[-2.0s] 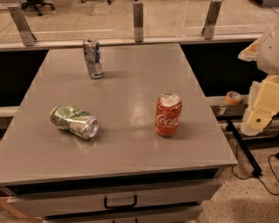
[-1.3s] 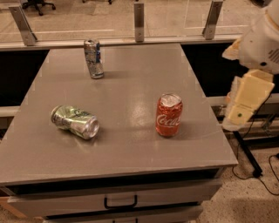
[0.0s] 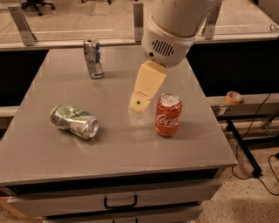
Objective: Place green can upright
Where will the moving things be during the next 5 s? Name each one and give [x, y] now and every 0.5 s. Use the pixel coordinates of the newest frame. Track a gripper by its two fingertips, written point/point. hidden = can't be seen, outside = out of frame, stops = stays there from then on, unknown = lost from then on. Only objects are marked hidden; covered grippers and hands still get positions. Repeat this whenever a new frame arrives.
green can: [75, 122] [75, 122] [75, 122] [75, 122] [75, 122] [75, 122] [75, 122] [75, 122] [75, 120] [75, 119] [74, 107]
robot gripper: [135, 115]/[149, 54] [121, 109]/[148, 58] [104, 104]/[146, 64] [90, 101]/[143, 69] [84, 105]/[137, 70] [68, 112]/[122, 77] [51, 120]/[106, 84] [46, 128]/[94, 90] [54, 129]/[88, 98] [61, 129]/[82, 105] [60, 118]/[79, 95]

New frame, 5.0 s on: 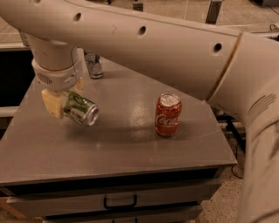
green can: [74, 107] [80, 85] [84, 71] [88, 61] [92, 61] [99, 61] [109, 61] [118, 64] [123, 67] [128, 71] [133, 74]
robot gripper: [60, 118]/[79, 95] [65, 93]/[84, 74] [70, 75]/[84, 62] [75, 66]/[88, 53] [79, 66]/[91, 52] [87, 65]/[96, 50] [99, 64]/[103, 48] [108, 67]/[111, 50] [114, 70]/[117, 54] [119, 74]/[122, 57] [124, 76]/[128, 59]

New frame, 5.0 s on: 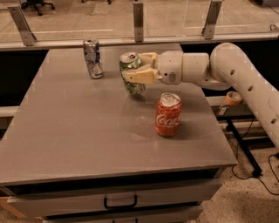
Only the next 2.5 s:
green can: [133, 74] [137, 79] [141, 82] [143, 83] stops
robot gripper: [124, 76]/[128, 59] [127, 81]/[132, 64] [133, 90]/[143, 61] [139, 96]/[156, 54] [144, 90]/[164, 46] [149, 84]/[173, 38]

